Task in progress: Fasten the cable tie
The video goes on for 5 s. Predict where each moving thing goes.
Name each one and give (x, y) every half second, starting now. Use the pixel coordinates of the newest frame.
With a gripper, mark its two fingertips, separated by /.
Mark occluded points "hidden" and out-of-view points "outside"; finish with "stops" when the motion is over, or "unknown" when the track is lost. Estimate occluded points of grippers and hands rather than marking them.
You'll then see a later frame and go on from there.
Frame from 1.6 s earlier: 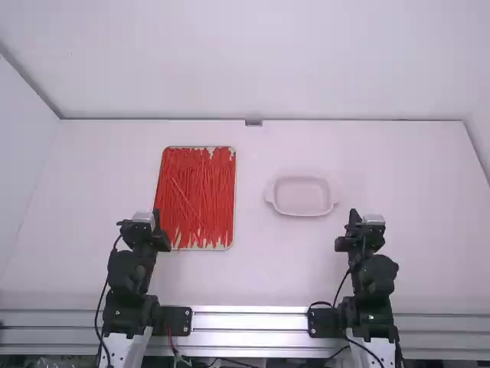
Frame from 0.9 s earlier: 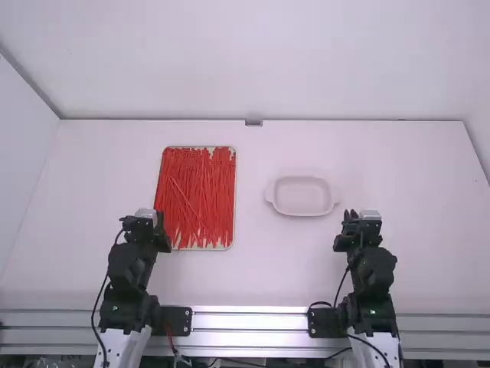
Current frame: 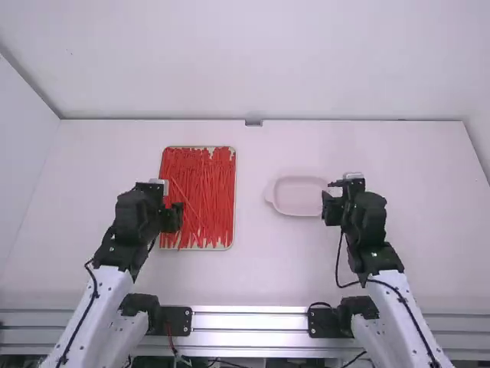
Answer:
robot's left gripper: (164, 203)/(184, 204) (170, 200)/(196, 200) (159, 196)/(190, 193) (156, 194)/(188, 187) (161, 183)/(192, 175) (179, 162)/(207, 158) (192, 161)/(216, 161) (191, 166)/(213, 167) (193, 169)/(212, 169) stops
robot's right gripper: (323, 192)/(345, 191) (305, 184)/(333, 180) (301, 185)/(332, 181) (305, 184)/(337, 183) (302, 185)/(334, 184) (300, 186)/(331, 185) (292, 189)/(323, 186) stops

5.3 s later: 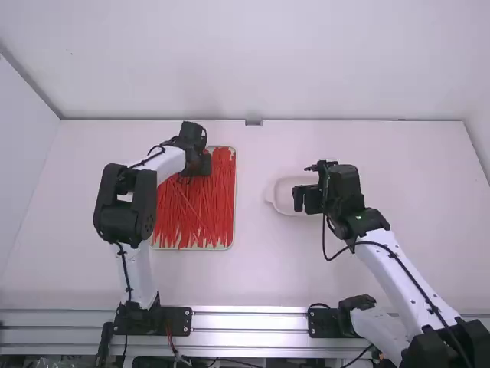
red cable tie: (188, 199) (188, 199) (188, 199) (188, 199) (188, 199) (191, 203) (194, 206) (197, 232) (199, 252) stops

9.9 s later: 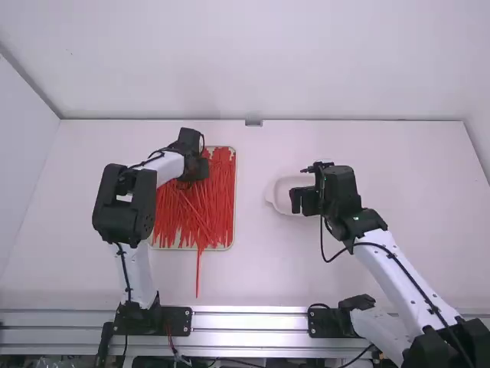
red cable tie: (196, 196) (196, 196) (196, 193) (196, 187) (193, 180) (182, 174) (178, 190) (203, 204) (232, 207) (244, 200) (246, 197)
robot's left gripper: (198, 174)/(200, 174) (198, 171)/(199, 171) (197, 161)/(198, 161) (195, 142)/(197, 142) (185, 130)/(186, 129) (165, 114)/(167, 114) (157, 135)/(158, 134) (190, 164)/(192, 164) (225, 164)/(226, 164) (234, 156)/(235, 156) (234, 153)/(235, 154)
robot's right gripper: (291, 192)/(322, 188) (291, 192)/(322, 188) (291, 192)/(322, 188) (291, 192)/(322, 187) (291, 191)/(322, 186) (291, 191)/(322, 186) (285, 192)/(315, 185) (261, 198)/(282, 181) (251, 200)/(265, 176) (237, 201)/(255, 181) (242, 193)/(247, 188)

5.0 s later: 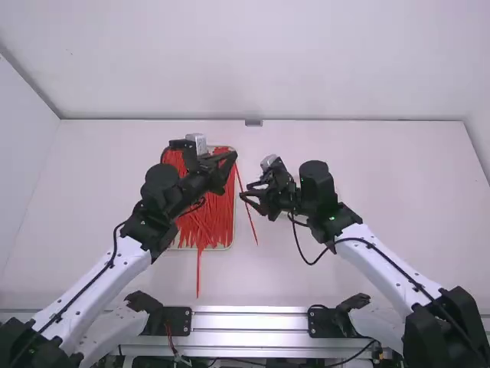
red cable tie: (245, 198) (259, 190) (275, 183) (275, 181) (259, 182) (258, 183) (256, 182) (256, 180) (255, 179) (253, 181) (245, 177)
robot's left gripper: (234, 154)/(235, 154) (232, 152)/(238, 154) (215, 147)/(237, 157) (224, 140)/(232, 171) (241, 147)/(242, 171) (252, 143)/(252, 159) (252, 145)/(252, 150) (252, 148)/(252, 148) (253, 142)/(253, 142) (252, 141)/(252, 141) (240, 130)/(240, 130)
robot's right gripper: (241, 194)/(248, 187) (245, 190)/(245, 190) (269, 180)/(269, 180) (270, 181)/(270, 181) (254, 182)/(254, 182) (252, 182)/(252, 182) (251, 182)/(251, 182) (250, 183)/(251, 179) (253, 196)/(256, 167) stops

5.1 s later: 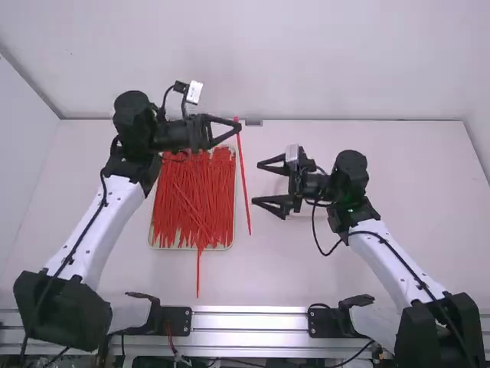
red cable tie: (243, 176) (248, 173) (247, 181) (246, 188) (248, 194) (255, 195) (257, 192) (258, 191) (258, 192) (258, 193) (260, 196)
robot's left gripper: (240, 127)/(240, 127) (248, 123)/(248, 123) (248, 130)/(248, 130) (247, 138)/(247, 138) (248, 147)/(248, 147) (254, 149)/(254, 149) (254, 147)/(254, 147) (253, 147)/(253, 147) (253, 148)/(253, 148) (255, 150)/(255, 150) (256, 153)/(256, 153)
robot's right gripper: (253, 199)/(258, 166) (253, 202)/(258, 162) (256, 207)/(256, 168) (257, 214)/(253, 184) (255, 226)/(253, 206) (253, 226)/(252, 216) (253, 224)/(252, 221) (253, 224)/(253, 224) (253, 224)/(253, 224) (253, 224)/(253, 223) (255, 221)/(255, 219)

